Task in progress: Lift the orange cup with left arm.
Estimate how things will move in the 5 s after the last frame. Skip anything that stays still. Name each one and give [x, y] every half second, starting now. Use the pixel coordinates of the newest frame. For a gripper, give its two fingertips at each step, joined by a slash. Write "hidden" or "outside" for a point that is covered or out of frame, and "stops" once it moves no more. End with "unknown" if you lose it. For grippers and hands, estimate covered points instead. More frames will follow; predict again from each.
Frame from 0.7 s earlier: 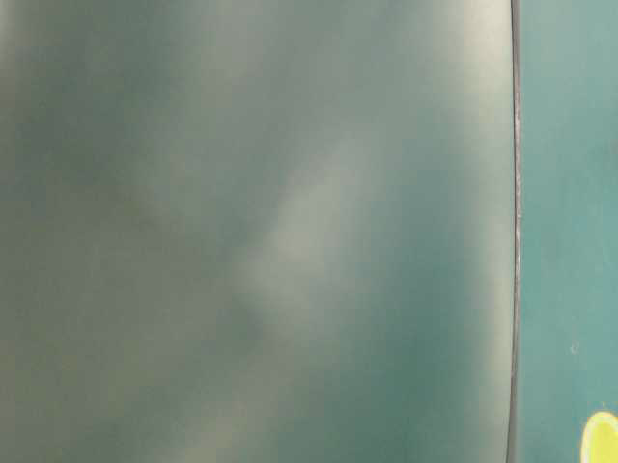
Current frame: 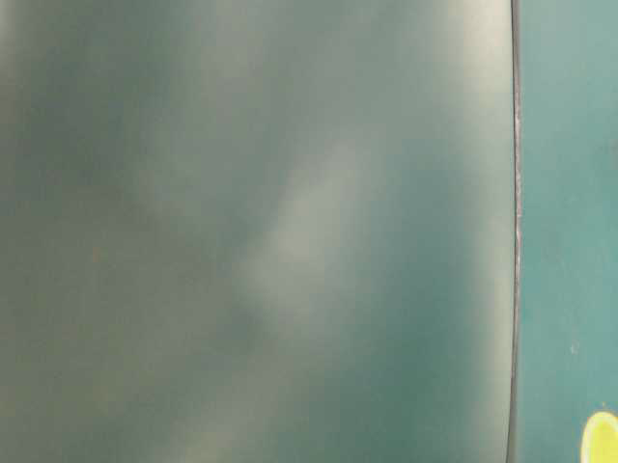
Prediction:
orange-yellow plastic cup: [606, 444] [606, 444] [606, 444] [606, 444] [606, 444] [606, 444] [606, 442] [597, 440] [541, 441] [414, 451] [308, 457]
black robot gripper: outside outside outside outside outside outside [610, 447]/[616, 461] [600, 440]/[616, 458] [536, 430]/[588, 444] [414, 431]/[446, 449] [334, 439]/[346, 461]

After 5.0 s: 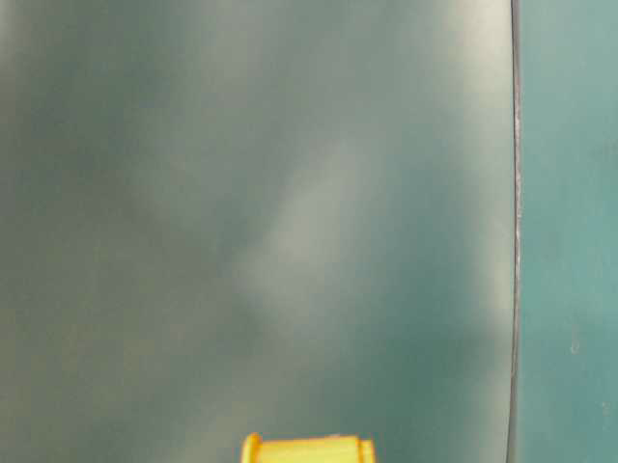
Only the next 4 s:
orange-yellow plastic cup: [308, 457] [296, 459] [284, 461] stops
black robot gripper: [334, 439]/[346, 461] [324, 446]/[336, 461] [313, 453]/[325, 461] stops

